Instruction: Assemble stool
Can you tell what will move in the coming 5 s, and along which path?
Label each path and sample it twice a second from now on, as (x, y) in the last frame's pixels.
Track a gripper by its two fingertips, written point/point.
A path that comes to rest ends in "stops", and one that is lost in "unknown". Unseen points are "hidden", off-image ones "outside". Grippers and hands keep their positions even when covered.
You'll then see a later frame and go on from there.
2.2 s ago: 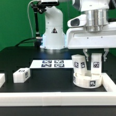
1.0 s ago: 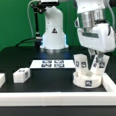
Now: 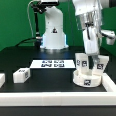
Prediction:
gripper: (98, 60)/(97, 63) (99, 61)/(95, 63) (99, 61)/(95, 63) (102, 55)/(97, 59) (99, 56)/(101, 59) (98, 56)/(108, 57) (95, 57)/(109, 56) (95, 58)/(114, 55) (94, 59)/(112, 56) (95, 60)/(111, 56) (92, 62)/(104, 58)

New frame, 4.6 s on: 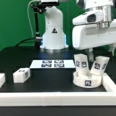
white stool leg: (100, 66) (100, 66) (98, 66) (98, 66) (97, 67) (96, 67) (96, 67) stops
gripper: (95, 60)/(109, 57) (92, 62)/(104, 58) (95, 61)/(101, 59) (93, 61)/(101, 59) (91, 61)/(101, 60) (92, 60)/(102, 60) (92, 60)/(101, 61) (94, 60)/(100, 61) (96, 60)/(99, 61) (97, 59)/(97, 61) (98, 58)/(99, 61)

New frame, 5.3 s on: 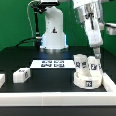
gripper: (96, 54)/(99, 57) (93, 55)/(101, 56) (91, 55)/(110, 54) (89, 56)/(109, 54) (90, 58)/(107, 55) (88, 64)/(99, 60) (89, 64)/(98, 61) (90, 63)/(97, 61) (90, 63)/(99, 62) (92, 62)/(102, 62) (93, 62)/(102, 62)

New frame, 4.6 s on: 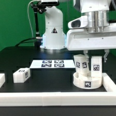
round white stool seat: (88, 80) (87, 79) (87, 79) (87, 78) (87, 78) (87, 77) (87, 76) stops
white stool leg: (82, 65) (83, 64) (85, 64) (86, 63) (85, 63) (84, 63) (86, 62) (87, 63) stops
gripper: (92, 62)/(102, 62) (93, 62)/(102, 62) (94, 61)/(102, 62) (96, 61)/(100, 62) (99, 61)/(100, 63) (100, 61)/(98, 63) (101, 61)/(96, 63) (102, 60)/(95, 64) (98, 54)/(95, 58) (98, 54)/(95, 57) (85, 56)/(87, 59)

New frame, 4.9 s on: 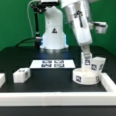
gripper: (92, 55)/(93, 58) (73, 60)/(77, 62) (61, 63)/(76, 64) (54, 64)/(73, 64) (27, 66)/(46, 66) (19, 67)/(38, 67) (8, 69)/(27, 70) (10, 69)/(28, 69) (9, 71)/(25, 71) (10, 71)/(26, 71) (9, 73)/(25, 73)

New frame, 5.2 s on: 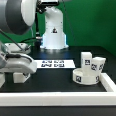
white stool leg: (22, 75) (22, 75) (21, 75) (25, 68) (34, 60) (45, 55) (53, 51) (57, 54) (66, 56) (72, 57) (77, 57)
gripper: (8, 73)/(24, 73) (10, 74)/(25, 76) (14, 77)/(23, 78) (16, 72)/(24, 72) (36, 55)/(45, 56) (35, 60)/(44, 60) (47, 49)/(56, 49) (49, 51)/(59, 51) (62, 48)/(72, 48) (64, 51)/(73, 51) (73, 52)/(83, 52)

